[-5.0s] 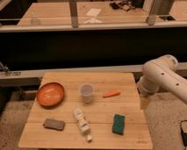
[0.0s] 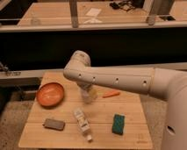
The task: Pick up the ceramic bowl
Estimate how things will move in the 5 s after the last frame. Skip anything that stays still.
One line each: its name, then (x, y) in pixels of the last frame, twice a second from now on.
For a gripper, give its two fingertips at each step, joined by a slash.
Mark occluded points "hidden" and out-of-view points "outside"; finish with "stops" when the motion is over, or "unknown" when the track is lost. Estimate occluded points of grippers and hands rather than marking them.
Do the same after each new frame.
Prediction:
robot's right gripper: (97, 98)/(83, 83) (90, 95)/(76, 81) (86, 93)/(70, 81) (83, 92)/(67, 81) (79, 91)/(62, 82) (73, 91)/(56, 83) (71, 91)/(53, 85) (70, 92)/(52, 86) (69, 93)/(51, 88) (68, 94)/(50, 90) (68, 96)/(52, 93)

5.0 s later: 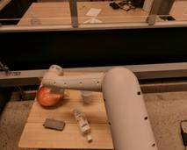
orange ceramic bowl: (51, 95) (50, 96) (49, 97) (49, 98) (48, 99) (48, 101) (47, 102) (46, 103) (46, 104) (45, 106) (45, 107)
robot's right gripper: (68, 96)/(52, 93) (67, 97)/(51, 95) (65, 98)/(53, 97) (63, 99)/(55, 99) (60, 100)/(59, 99) (60, 100)/(58, 100) (60, 101)/(58, 101) (60, 102)/(58, 102) stops

